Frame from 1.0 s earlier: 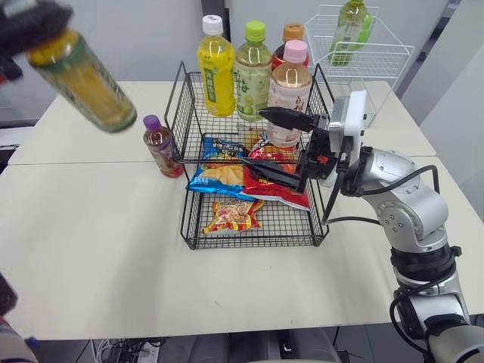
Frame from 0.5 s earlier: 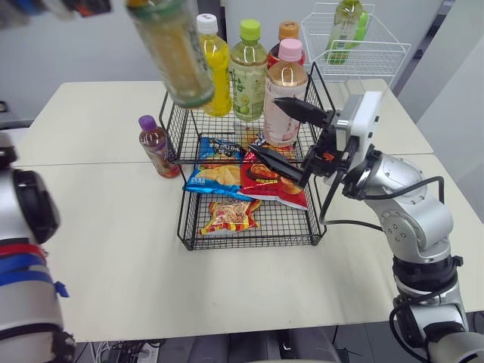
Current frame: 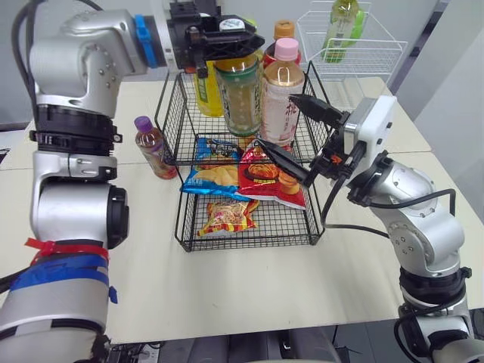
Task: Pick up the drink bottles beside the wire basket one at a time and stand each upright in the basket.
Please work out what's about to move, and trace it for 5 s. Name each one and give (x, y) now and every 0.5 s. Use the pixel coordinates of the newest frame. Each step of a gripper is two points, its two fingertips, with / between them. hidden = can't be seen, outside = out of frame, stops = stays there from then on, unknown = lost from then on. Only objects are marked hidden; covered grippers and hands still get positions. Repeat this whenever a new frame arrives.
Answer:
green-label tea bottle with white cap: (239, 84) (240, 88) (240, 92) (238, 92) (247, 92) stops
iced tea bottle with purple cap: (155, 148) (155, 148) (155, 148) (153, 149) (161, 148) (166, 147) (165, 147) (163, 147) (163, 147) (163, 147) (130, 116)
left gripper: (253, 23)/(265, 40) (249, 17)/(265, 39) (245, 11)/(265, 38) (108, 55)/(144, 76) (40, 142)/(84, 152) (65, 167)/(106, 174) (116, 127)/(154, 136) (139, 119)/(173, 127) (146, 114)/(177, 123) (154, 112)/(169, 116) (113, 76)/(132, 79)
right gripper: (289, 97)/(256, 140) (290, 98)/(257, 140) (290, 100)/(258, 141) (267, 108)/(243, 154) (240, 120)/(225, 172) (235, 121)/(223, 173) (244, 115)/(228, 166) (252, 112)/(232, 162) (255, 113)/(234, 161) (256, 112)/(234, 160) (259, 109)/(237, 156)

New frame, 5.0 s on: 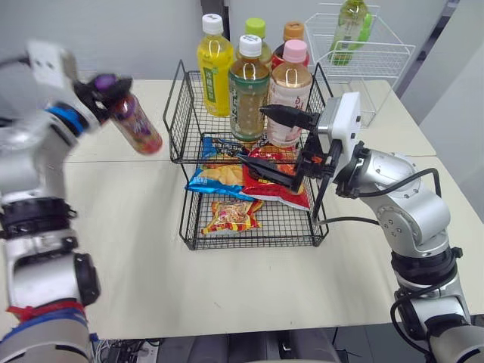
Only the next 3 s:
iced tea bottle with purple cap: (130, 116) (136, 35) (184, 67) (204, 87) (209, 91) (211, 91) (215, 91)
left gripper: (113, 76)/(132, 79) outside (203, 17)/(216, 32) (210, 24)/(226, 41) (166, 17)/(191, 39) (97, 53)/(127, 69) (79, 113)/(110, 126)
right gripper: (259, 109)/(237, 156) (260, 106)/(238, 153) (266, 106)/(241, 150) (269, 105)/(243, 150) (271, 104)/(245, 149) (303, 88)/(279, 132) (348, 67)/(326, 108)

